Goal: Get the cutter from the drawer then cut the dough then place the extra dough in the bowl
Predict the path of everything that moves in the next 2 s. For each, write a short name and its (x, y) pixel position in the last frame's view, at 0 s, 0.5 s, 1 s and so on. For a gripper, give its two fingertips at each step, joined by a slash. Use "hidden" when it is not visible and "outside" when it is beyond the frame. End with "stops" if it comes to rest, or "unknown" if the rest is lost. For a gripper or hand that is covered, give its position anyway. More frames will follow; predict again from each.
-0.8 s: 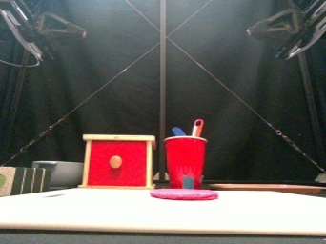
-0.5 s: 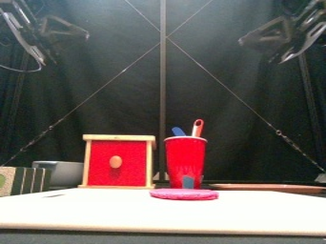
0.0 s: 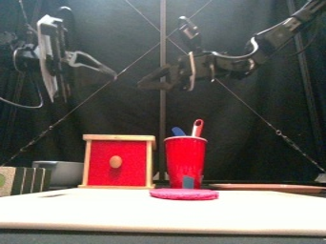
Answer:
green and beige striped box: (24, 181) (24, 181) (24, 181) (22, 181) (18, 181)
robot's left gripper: (111, 84)/(111, 84) (103, 135)/(108, 126) (93, 165)/(114, 141) (102, 173)/(122, 152) (101, 167)/(117, 150)
robot's right gripper: (134, 90)/(134, 90) (114, 132)/(114, 132) (116, 138)/(116, 138) stops

